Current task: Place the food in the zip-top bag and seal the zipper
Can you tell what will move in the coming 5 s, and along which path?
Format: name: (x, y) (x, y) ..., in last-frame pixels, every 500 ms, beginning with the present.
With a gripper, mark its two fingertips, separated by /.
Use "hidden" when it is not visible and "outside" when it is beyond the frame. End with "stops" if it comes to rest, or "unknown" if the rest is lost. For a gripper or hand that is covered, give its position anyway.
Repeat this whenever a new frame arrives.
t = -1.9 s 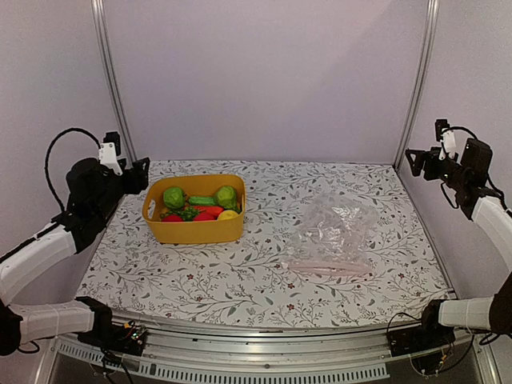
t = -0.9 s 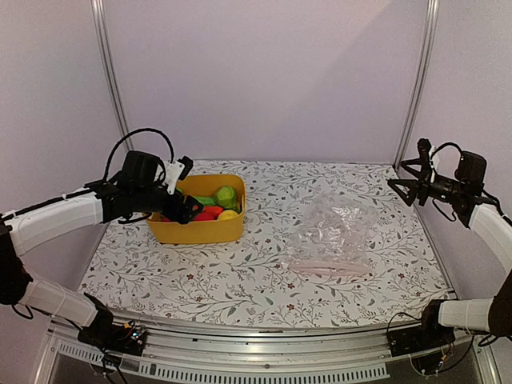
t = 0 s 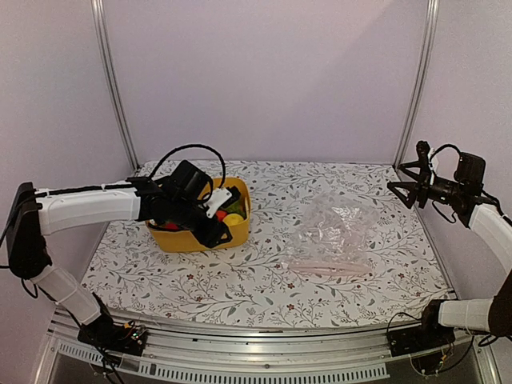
yellow basket of toy produce: (200, 215) (207, 224) (210, 228) (210, 228) (216, 227) (219, 230) (225, 225) stops
clear zip-top bag: (332, 236) (332, 236) (332, 236) (332, 236) (332, 236) (332, 236) (332, 236) (332, 236) (332, 235) (333, 234) (343, 205)
green apple: hidden (180, 222) (180, 222) (180, 222) (186, 227) (193, 240) (203, 242) stops
red apple: hidden (222, 238) (222, 238) (222, 238) (231, 238) (241, 233) (248, 222) stops
yellow lemon: (233, 222) (243, 228) (247, 231) (247, 231) (253, 224) (251, 215) (247, 203) stops
robot's left gripper: (219, 228)/(231, 241) (243, 222)/(255, 236) (205, 170)/(222, 181) (200, 189)/(210, 196) (202, 195)/(204, 196) (190, 210)/(190, 210) (188, 209)/(193, 208) (160, 181)/(182, 179) (147, 185)/(170, 187) (146, 183)/(168, 185) (169, 174)/(189, 174)
robot's right gripper: (389, 185)/(400, 167) (389, 185)/(399, 168) (388, 186)/(399, 169) (388, 189)/(398, 172) (388, 188)/(398, 171) (387, 189)/(397, 173) (361, 203)/(370, 186) (341, 266)/(343, 246) (335, 275)/(336, 255) (332, 258)/(332, 254) (359, 193)/(359, 193)

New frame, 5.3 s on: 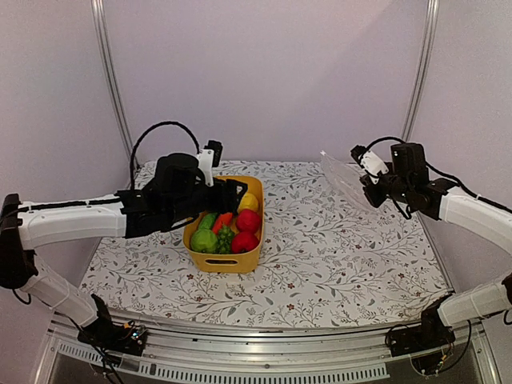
clear zip-top bag: (350, 184) (340, 175) (339, 151) (346, 127) (351, 130) (355, 133) (357, 135) (356, 136) (377, 146) (375, 188) (358, 194)
robot's left gripper: (225, 184)/(247, 187) (277, 197)/(299, 201) (288, 208)/(310, 213) (299, 204)/(321, 213) (317, 194)/(334, 201) (326, 190)/(341, 196) (338, 190)/(338, 190) (324, 193)/(325, 193) (305, 183)/(325, 188) (322, 171)/(343, 170) (331, 198)/(346, 195)
robot's right gripper: (362, 180)/(362, 180) (371, 153)/(371, 153) (376, 151)/(376, 151) (388, 126)/(388, 126) (387, 128)/(387, 128) (390, 128)/(390, 128) (392, 129)/(392, 129) (404, 122)/(404, 122) (411, 138)/(411, 138) (378, 178)/(378, 178) (361, 190)/(361, 190)

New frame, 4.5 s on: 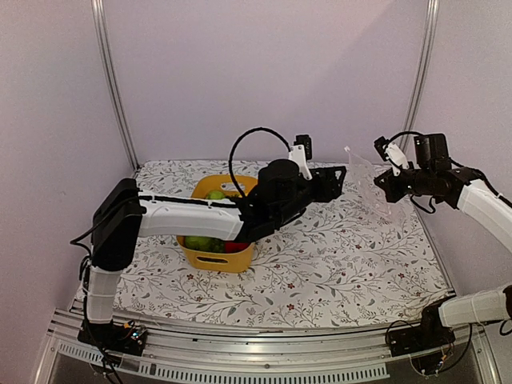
clear zip-top bag: (374, 190) (357, 194) (359, 192) (362, 190) (361, 181) (356, 182) (350, 188) (347, 190) (348, 189) (347, 185) (346, 184)
green apple: (198, 239) (198, 239) (198, 239) (198, 239) (198, 239) (198, 239) (198, 239) (198, 240) (198, 239) (202, 216) (231, 188)
robot's left gripper: (322, 171)/(343, 169) (332, 199)/(347, 196) (332, 200)/(332, 200) (326, 203)/(339, 200) (308, 175)/(331, 176) (234, 185)/(261, 192) (199, 216)/(223, 221) (185, 232)/(212, 241) (188, 234)/(210, 242) (192, 211)/(215, 219) (215, 177)/(239, 184)
robot's right gripper: (376, 181)/(376, 181) (361, 190)/(361, 190) (363, 189)/(363, 189) (377, 176)/(377, 176) (376, 166)/(376, 166) (364, 173)/(364, 173) (361, 180)/(361, 180) (359, 183)/(359, 183) (361, 181)/(361, 181) (362, 181)/(362, 181) (363, 177)/(363, 177)

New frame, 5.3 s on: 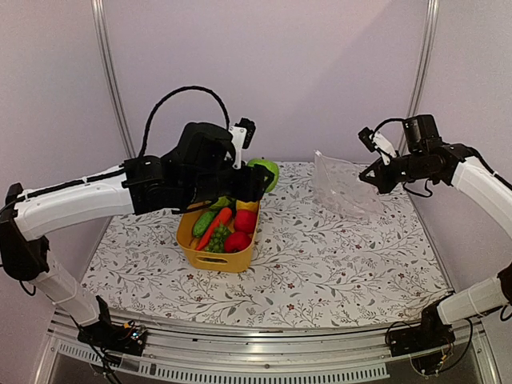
clear zip-top bag: (346, 186) (340, 194) (336, 197) (347, 194) (354, 188) (365, 166) (347, 195) (344, 202) stops
green apple: (262, 175) (324, 156) (334, 173) (334, 196) (351, 205) (363, 192) (361, 203) (352, 203) stops
robot's left gripper: (247, 172)/(272, 178) (310, 152)/(331, 161) (320, 170)/(343, 178) (310, 171)/(345, 177) (308, 159)/(344, 176) (256, 163)/(293, 176) (207, 193)/(237, 200) (218, 209)/(242, 213) (226, 214)/(251, 218) (228, 220)/(252, 225) (228, 216)/(247, 220)
robot's right gripper: (360, 177)/(360, 177) (353, 183)/(353, 183) (350, 176)/(350, 176) (351, 174)/(351, 174) (358, 169)/(358, 169) (389, 131)/(389, 131) (352, 188)/(352, 188) stops

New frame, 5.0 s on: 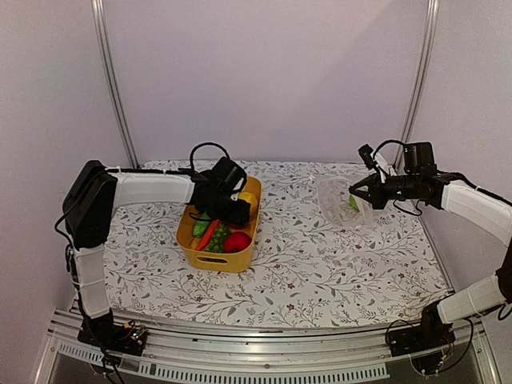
red apple: (238, 214) (233, 183) (299, 182) (332, 193) (339, 198) (345, 204) (350, 208) stops
robot's left gripper: (228, 215)/(247, 219) (221, 182)/(241, 186) (287, 180)/(306, 190) (320, 190)/(342, 199) (317, 184)/(347, 196) (297, 185)/(323, 190) (308, 207)/(326, 206) (325, 202)/(326, 202) (333, 196)/(333, 196) (331, 196)/(332, 196) (325, 190)/(342, 194)
robot's right gripper: (351, 190)/(351, 190) (351, 189)/(351, 189) (351, 189)/(351, 189) (352, 188)/(352, 188) (354, 187)/(354, 187) (354, 187)/(354, 187) (354, 187)/(354, 187) (354, 187)/(354, 187) (359, 185)/(359, 185) (367, 176)/(367, 176) (368, 177)/(368, 177)

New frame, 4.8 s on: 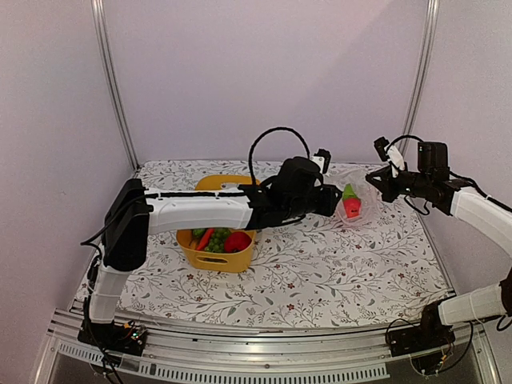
yellow lemon: hidden hidden (246, 206) (246, 206) (246, 206) (246, 206) (246, 206) (238, 206) (249, 183) (299, 178) (346, 178)
robot's left gripper: (329, 192)/(339, 194) (305, 180)/(326, 189) (245, 199)/(270, 210) (209, 185)/(232, 190) (228, 198)/(249, 203) (232, 200)/(252, 204) (236, 199)/(252, 202) (231, 203)/(246, 205) (235, 176)/(253, 179) (296, 170)/(314, 177) (336, 171)/(353, 177)

